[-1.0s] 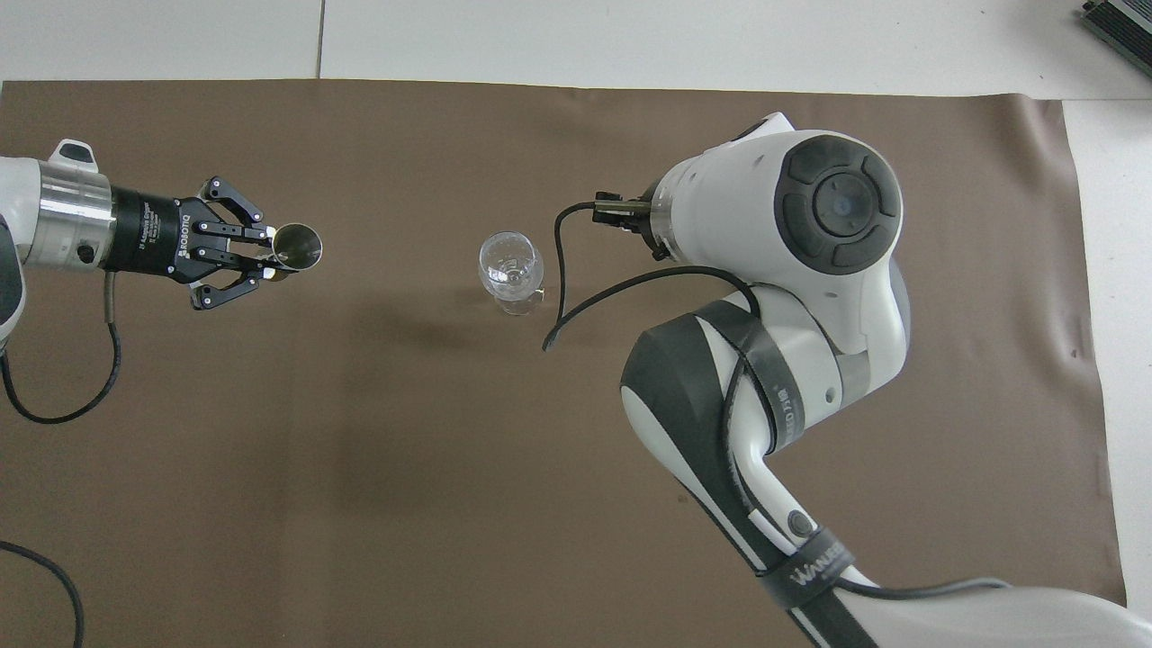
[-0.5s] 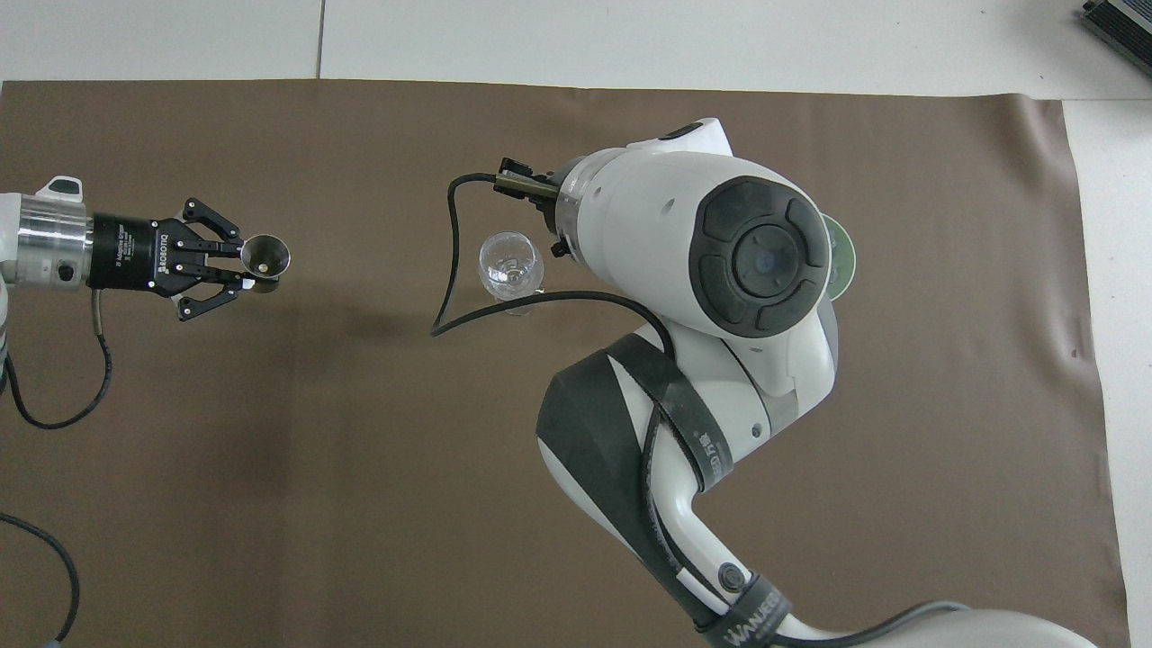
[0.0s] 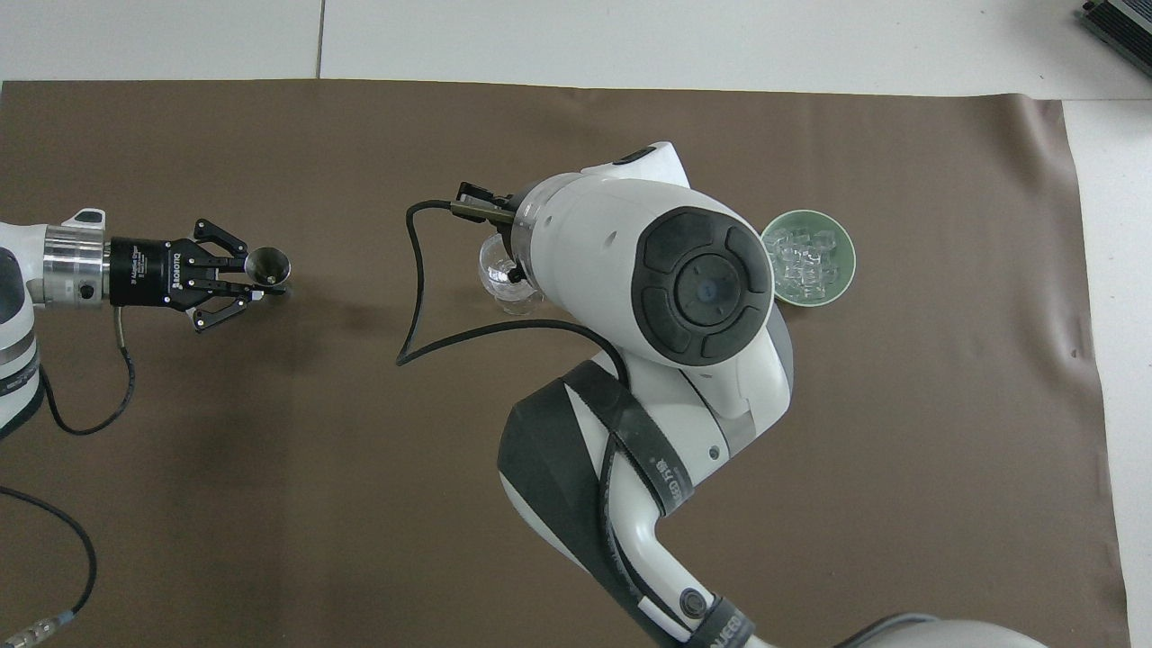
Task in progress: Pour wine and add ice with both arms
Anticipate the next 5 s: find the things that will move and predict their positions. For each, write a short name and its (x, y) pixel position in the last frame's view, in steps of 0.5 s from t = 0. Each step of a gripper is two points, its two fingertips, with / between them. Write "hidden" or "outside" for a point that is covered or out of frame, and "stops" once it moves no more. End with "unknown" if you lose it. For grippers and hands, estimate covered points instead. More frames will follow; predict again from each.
metal jigger: (270, 272) (255, 275) (246, 276) (250, 282) (249, 285) stops
robot's left gripper: (281, 271)/(282, 287) (266, 273)/(267, 288) (261, 273)/(263, 287) (262, 276)/(264, 290) (262, 279)/(264, 294) (261, 281)/(263, 295) (262, 281)/(265, 296) (260, 275)/(264, 303) (241, 262)/(250, 323) (215, 262)/(219, 326) (171, 240)/(165, 308)
robot's right gripper: (519, 213)/(497, 206) (516, 246)/(495, 240) (517, 253)/(497, 247) (513, 252)/(494, 247) (513, 252)/(494, 246) (513, 251)/(494, 246) (513, 251)/(493, 245) (514, 251)/(493, 245) (515, 251)/(492, 245) (515, 250)/(492, 244) (558, 217)/(530, 210)

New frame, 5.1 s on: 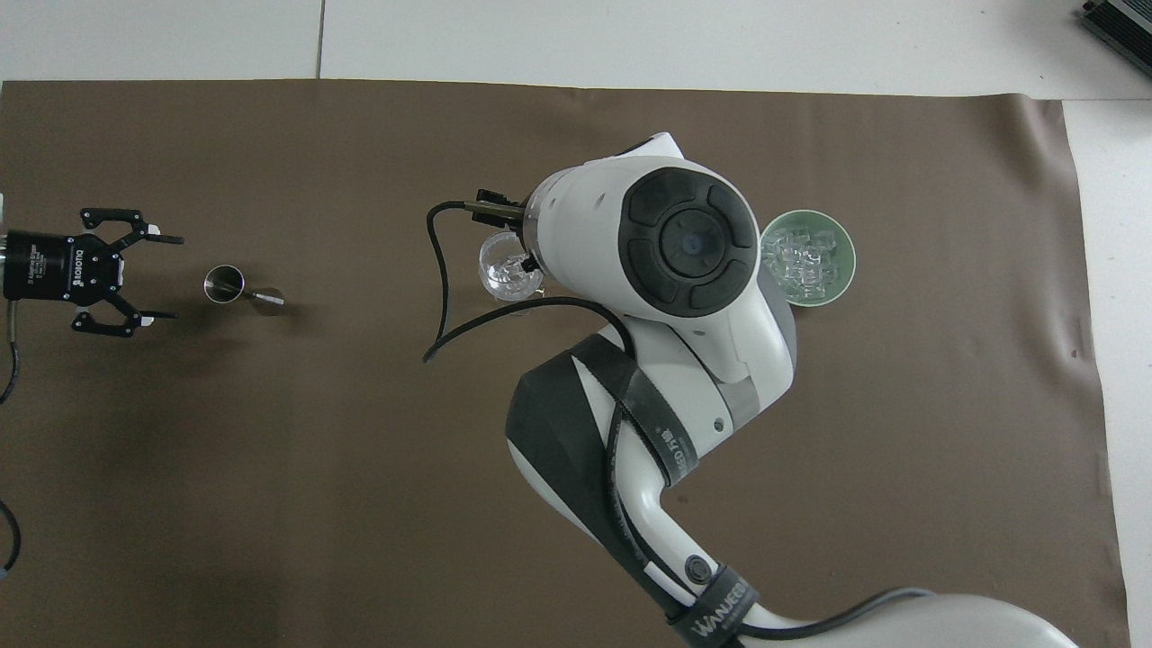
robot's left gripper: (160, 235)/(151, 304) (131, 225)/(107, 291) (104, 214)/(64, 278) (107, 213)/(51, 272) (142, 229)/(61, 266) (166, 245)/(75, 257) (123, 280)/(20, 289) (94, 300)/outside stops
robot's right gripper: (594, 207)/(564, 201) (822, 253)/(779, 256) (915, 337)/(865, 344) (1019, 344)/(964, 353) (1039, 339)/(949, 354) (1118, 334)/(1024, 340) outside/(1061, 341) outside/(1082, 348) outside/(1089, 359) stops

